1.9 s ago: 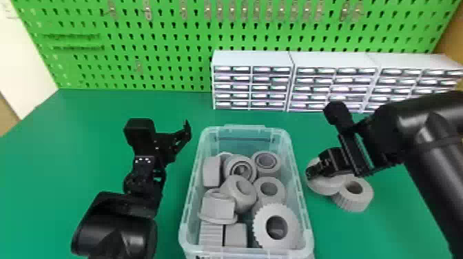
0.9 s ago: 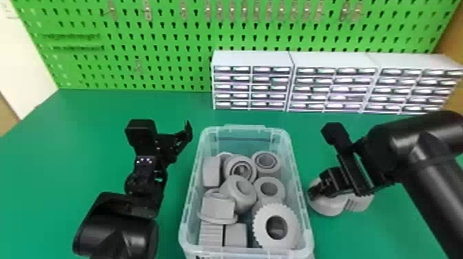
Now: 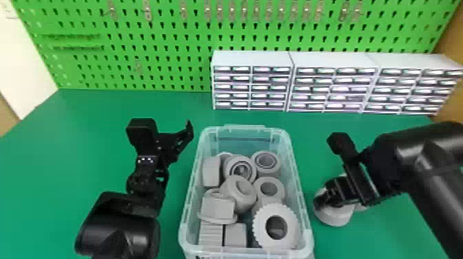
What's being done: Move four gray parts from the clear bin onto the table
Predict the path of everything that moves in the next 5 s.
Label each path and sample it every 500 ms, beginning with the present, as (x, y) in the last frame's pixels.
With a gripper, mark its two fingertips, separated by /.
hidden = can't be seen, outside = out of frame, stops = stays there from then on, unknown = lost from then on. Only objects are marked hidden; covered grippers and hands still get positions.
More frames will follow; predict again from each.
right gripper: (314, 203)/(327, 205) (314, 206)/(327, 207) (313, 207)/(330, 208) (312, 190)/(327, 193) (311, 162)/(321, 164) (302, 142)/(310, 142) (278, 141)/(285, 141) (257, 148)/(265, 149) (249, 156)/(257, 156) (246, 161)/(255, 161) (240, 166)/(249, 166)

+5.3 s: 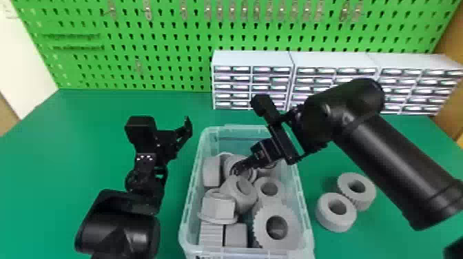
smooth gray ring: (238, 193) (238, 193) (238, 193) (238, 193) (239, 193) (240, 192) (241, 191) (241, 181) (241, 171) (245, 160) (257, 148)
right gripper: (233, 171)/(242, 170) (229, 177)/(242, 177) (226, 182)/(242, 184) (226, 185)/(242, 187) (225, 187)/(241, 188) (226, 188)/(241, 188) (227, 190)/(240, 187) (228, 180)/(240, 178) (228, 170)/(241, 168) (231, 158)/(244, 156) (243, 145)/(256, 144)

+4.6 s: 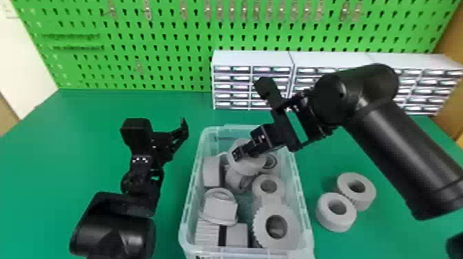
smooth gray ring: (247, 157) (260, 145) (287, 135) (317, 139) (346, 145) (374, 154) (397, 168) (408, 185) (407, 206) (408, 220) (407, 223)
right gripper: (233, 155)/(245, 153) (246, 143)/(258, 142) (273, 131)/(285, 131) (302, 134)/(315, 135) (332, 138)/(345, 140) (358, 146)/(372, 149) (378, 159)/(393, 163) (388, 176)/(403, 180) (387, 195)/(404, 201) (387, 207)/(404, 214) (383, 211)/(403, 218)

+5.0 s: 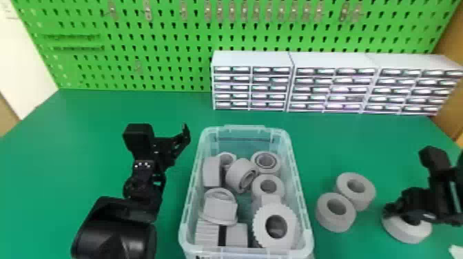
right gripper: (383, 211)/(403, 218) (380, 198)/(398, 202) (376, 183)/(392, 184) (369, 161)/(383, 161) (350, 144)/(363, 143) (331, 126)/(343, 125) (311, 123)/(322, 122) (289, 140)/(299, 140) (268, 158)/(276, 158) (258, 177)/(267, 175) (258, 196)/(266, 193)

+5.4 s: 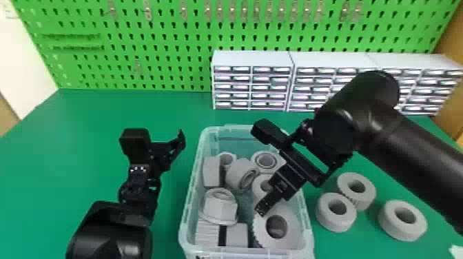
large gray gear: (276, 227) (276, 227) (276, 227) (273, 226) (270, 226) (266, 223) (259, 217) (258, 216) (259, 224) (260, 229) (261, 230)
left gripper: (180, 129)/(183, 137) (179, 128)/(182, 137) (178, 128)/(181, 136) (177, 127)/(180, 135) (176, 125)/(179, 134) (175, 125)/(178, 133) (175, 125)/(178, 134) (175, 123)/(179, 132) (175, 121)/(178, 130) (174, 119)/(178, 128) (173, 117)/(176, 126)
right gripper: (257, 212)/(265, 207) (261, 213)/(271, 206) (264, 213)/(276, 205) (265, 213)/(277, 204) (267, 213)/(278, 204) (268, 212)/(278, 202) (267, 204)/(278, 196) (266, 203)/(276, 196) (263, 212)/(275, 204) (260, 219)/(273, 210) (256, 225)/(272, 214)

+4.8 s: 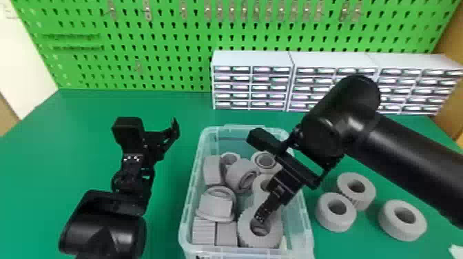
large gray gear: (260, 229) (261, 232) (259, 229) (258, 225) (258, 208) (262, 192) (279, 170) (305, 145) (332, 132) (364, 137) (402, 154)
right gripper: (256, 222)/(271, 212) (257, 229)/(273, 217) (260, 224)/(275, 215) (259, 218)/(274, 210) (260, 200)/(275, 192) (266, 184)/(281, 177) (285, 163)/(299, 157) (311, 139)/(324, 133) (339, 127)/(352, 122) (368, 132)/(383, 128) (398, 147)/(416, 143)

